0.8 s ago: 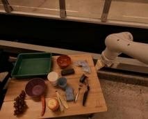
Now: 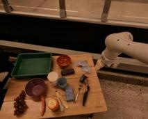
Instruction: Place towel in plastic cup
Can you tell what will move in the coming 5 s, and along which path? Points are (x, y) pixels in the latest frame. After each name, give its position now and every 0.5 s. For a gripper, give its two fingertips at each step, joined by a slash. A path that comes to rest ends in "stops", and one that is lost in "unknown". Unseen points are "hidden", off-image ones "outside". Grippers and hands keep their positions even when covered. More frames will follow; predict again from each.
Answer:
robot's right gripper: (97, 69)/(109, 65) (97, 69)/(109, 65) (97, 69)/(109, 65) (97, 68)/(109, 64) (92, 59)/(104, 55) (84, 59)/(94, 55) (84, 59)/(94, 55) (86, 63)/(96, 58) (87, 67)/(97, 64) (85, 67)/(94, 65) (82, 67)/(91, 65)

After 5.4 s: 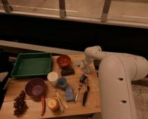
light blue towel: (83, 66) (83, 66) (85, 64) (80, 69) (77, 70) (68, 78) (60, 84) (59, 83) (60, 82) (61, 83) (61, 83)
robot's right gripper: (82, 67)/(88, 65) (85, 66)/(86, 66) (86, 63)/(87, 63) (82, 68)/(83, 67) (80, 70)/(81, 69) (74, 75)/(74, 74) (62, 83)/(62, 83) (61, 82)/(61, 82) (63, 81)/(63, 80) (62, 86)/(66, 78) (62, 85)/(67, 75)

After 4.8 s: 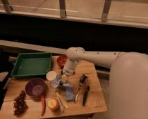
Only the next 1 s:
robot's right gripper: (62, 86)/(67, 76) (62, 85)/(67, 74) (66, 77)/(72, 67)

